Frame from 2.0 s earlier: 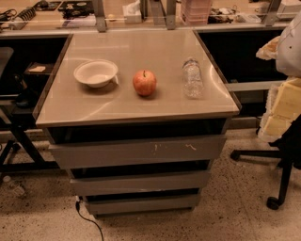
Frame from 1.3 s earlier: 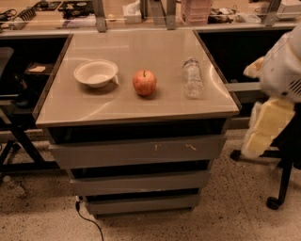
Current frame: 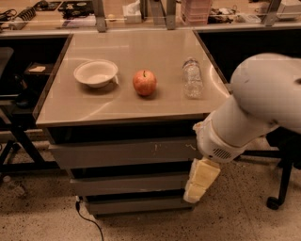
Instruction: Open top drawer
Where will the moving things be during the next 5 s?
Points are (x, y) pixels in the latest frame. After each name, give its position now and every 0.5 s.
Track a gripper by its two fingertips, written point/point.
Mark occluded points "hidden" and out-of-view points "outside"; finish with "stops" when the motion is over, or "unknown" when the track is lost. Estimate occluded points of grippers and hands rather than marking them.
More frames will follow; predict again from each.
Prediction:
gray drawer: (138, 144) (138, 144) (138, 144) (138, 144) (138, 144) (138, 144) (138, 144) (138, 145) (138, 148) (138, 151) (138, 153)
robot gripper with yellow fingers: (190, 200)/(194, 128) (176, 197)/(183, 137) (174, 199)/(180, 141) (170, 201)/(174, 145) (166, 198)/(170, 143) (165, 192)/(168, 139) (165, 188)/(167, 137) (165, 192)/(167, 140) (169, 201)/(172, 147) (173, 210)/(176, 153) (173, 212)/(175, 154)

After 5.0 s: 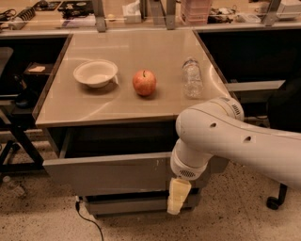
gray drawer: (138, 153) (138, 153) (138, 153) (138, 153) (138, 155) (138, 158) (138, 159) (139, 162) (139, 168) stops
robot gripper with yellow fingers: (173, 212)/(175, 154) (169, 206)/(172, 149) (167, 202)/(170, 147) (171, 206)/(173, 151) (176, 211)/(177, 156) (177, 215)/(179, 160) (178, 217)/(179, 161) (186, 228)/(186, 169) (198, 239)/(199, 180) (196, 239)/(197, 178) (190, 234)/(191, 173)

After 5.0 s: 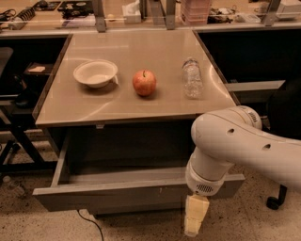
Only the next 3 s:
gray drawer: (139, 168) (139, 168) (139, 172) (139, 176) (139, 177) (139, 178) (140, 180)
robot gripper with yellow fingers: (190, 234)/(191, 173) (189, 237)/(189, 176) (195, 239)/(194, 185) (202, 239)/(199, 192) (204, 239)/(201, 195) (206, 239)/(203, 198) (218, 239)/(212, 208)

